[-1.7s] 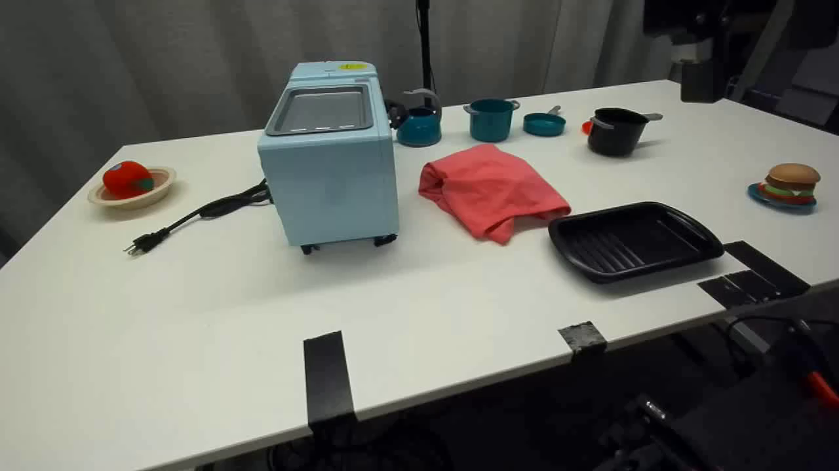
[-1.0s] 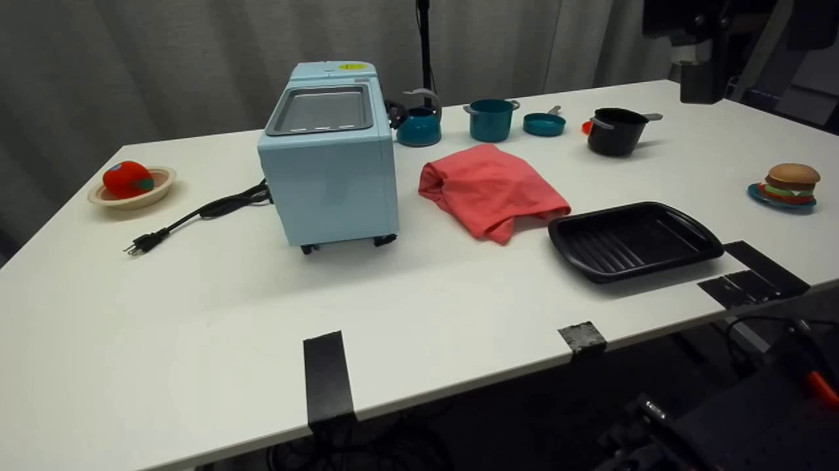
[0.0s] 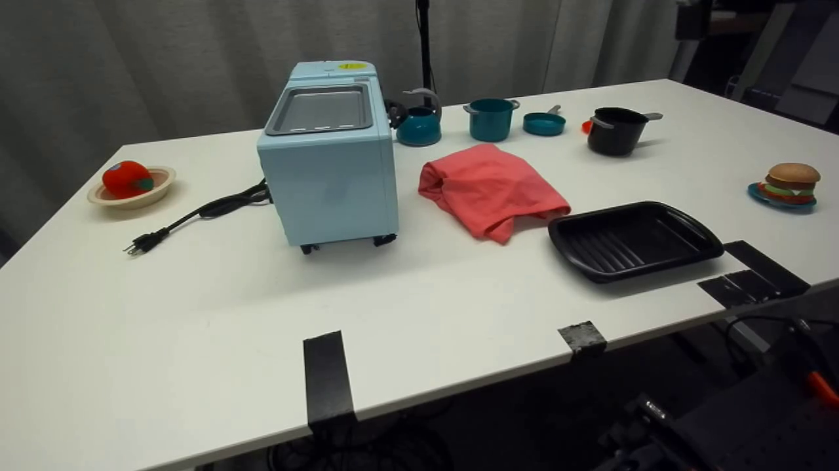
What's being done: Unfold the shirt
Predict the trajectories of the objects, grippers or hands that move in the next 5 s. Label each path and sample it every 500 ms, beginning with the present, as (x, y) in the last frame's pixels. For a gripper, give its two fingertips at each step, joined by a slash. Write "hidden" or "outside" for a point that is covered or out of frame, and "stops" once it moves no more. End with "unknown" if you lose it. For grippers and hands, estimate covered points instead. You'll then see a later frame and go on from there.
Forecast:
gripper: outside/(699, 35) outside outside (614, 10)/(568, 23) (536, 79)/(503, 94) (498, 112)/(468, 127) (495, 136)/(467, 155) (477, 155)/(451, 179) (466, 174)/(443, 196) (457, 188)/(448, 196) (457, 186)/(456, 187)

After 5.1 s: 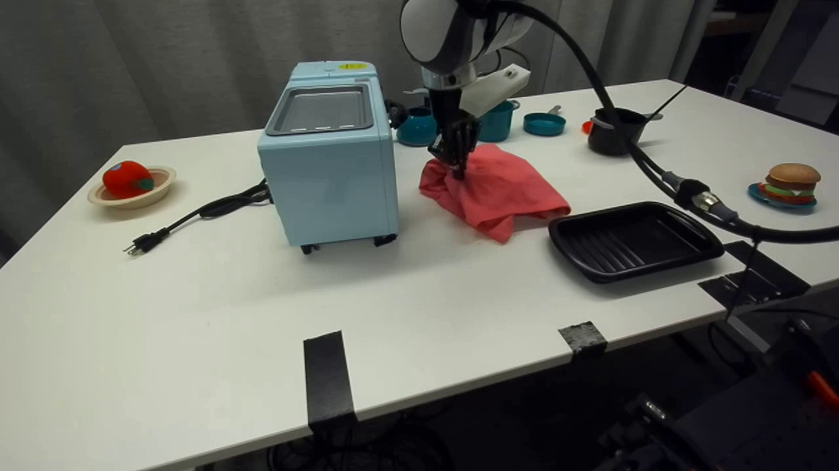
red shirt: (494, 190) (511, 182) (536, 174) (556, 177) (557, 183) (557, 183) (557, 183) (557, 183) (557, 183) (558, 182) (558, 175)
gripper: (460, 178)/(459, 179) (518, 133)/(517, 133) (587, 121)/(586, 121) (626, 122)/(615, 125) (591, 110)/(554, 123) (520, 117)/(479, 135) (506, 160)/(469, 179) (513, 176)/(485, 193) (515, 186)/(508, 191) (524, 185)/(524, 186) (570, 122)/(569, 122)

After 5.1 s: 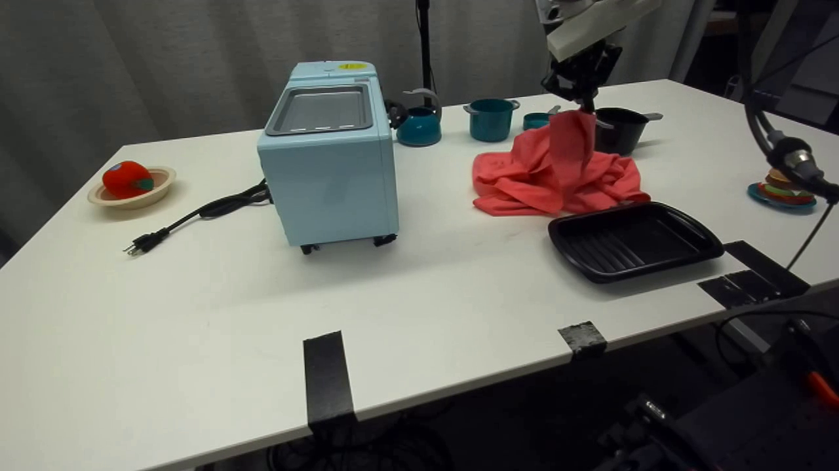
gripper: (588, 111)/(587, 111) (658, 86)/(657, 87) (688, 80)/(659, 92) (642, 60)/(589, 80) (555, 79)/(511, 92) (487, 140)/(451, 148) (493, 166)/(458, 174) (499, 179)/(469, 186) (492, 184)/(481, 187) (490, 163)/(488, 164) (508, 91)/(506, 92)

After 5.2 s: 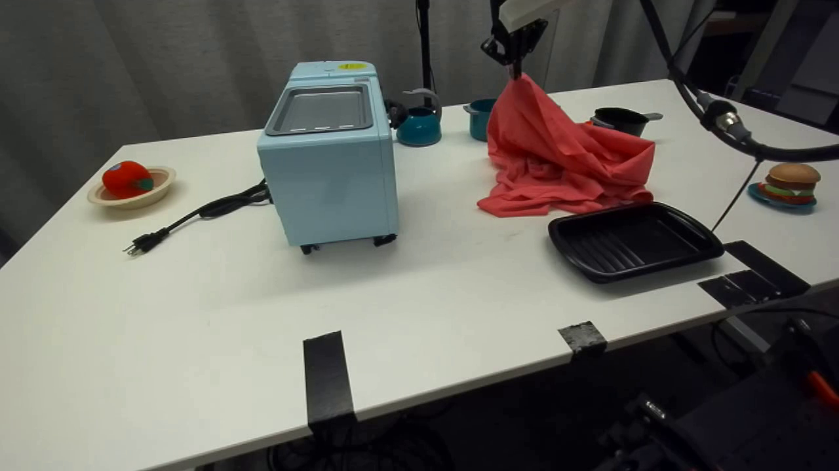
red shirt: (564, 157) (568, 162) (570, 173) (570, 173) (570, 173) (570, 173) (570, 173) (570, 173) (570, 173) (570, 173) (574, 165)
gripper: (517, 74)/(516, 74) (543, 50)/(534, 55) (539, 63)/(509, 79) (549, 102)/(512, 121) (595, 128)/(557, 148) (642, 133)/(602, 153) (642, 135)/(606, 154) (623, 153)/(592, 171) (601, 159)/(581, 171) (591, 158)/(590, 159) (606, 125)/(604, 125)

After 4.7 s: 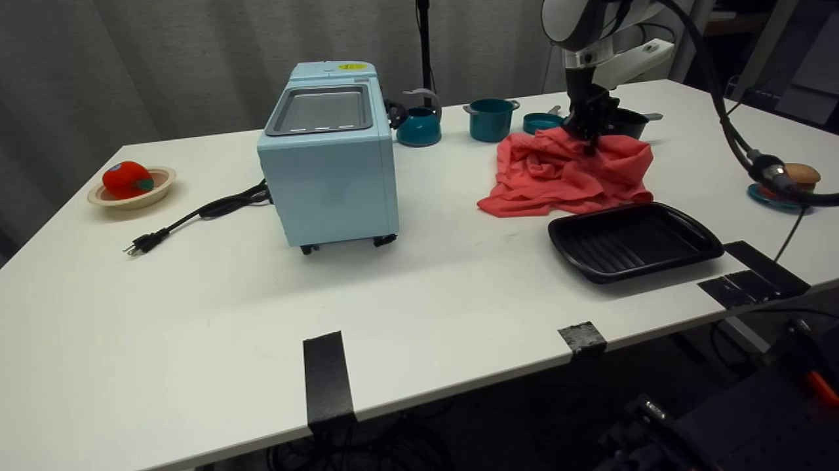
red shirt: (570, 171) (575, 162) (579, 155) (578, 158) (577, 161) (577, 164) (574, 166) (567, 163) stops
gripper: (593, 153)/(592, 154) (615, 102)/(613, 103) (638, 62)/(626, 69) (620, 53)/(583, 73) (567, 98)/(528, 109) (558, 167)/(524, 171) (560, 183)/(525, 187) (529, 166)/(496, 170) (518, 158)/(486, 160) (515, 150)/(481, 152) (536, 162)/(501, 168)

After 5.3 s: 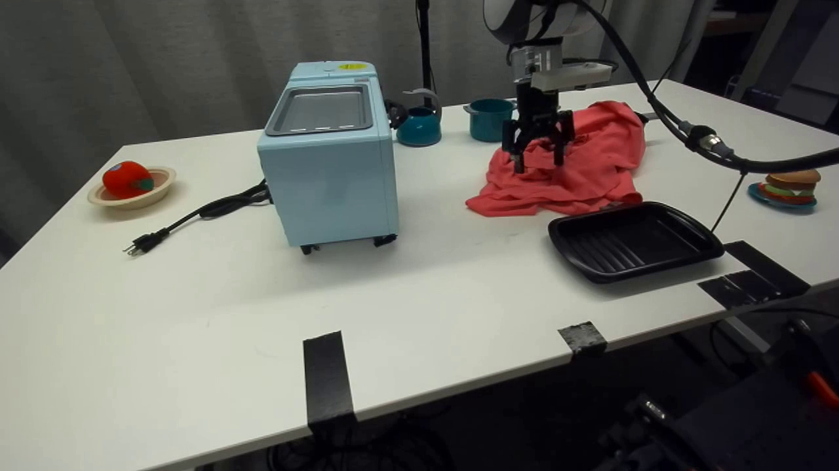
gripper: (558, 165)/(522, 174) (595, 168)/(558, 180) (596, 169)/(567, 181) (577, 172)/(569, 175) (560, 168)/(559, 169) (509, 135)/(508, 136) (461, 114)/(460, 114) (468, 108)/(450, 114) (518, 115)/(484, 128) (545, 151)/(512, 164) (554, 153)/(521, 166)

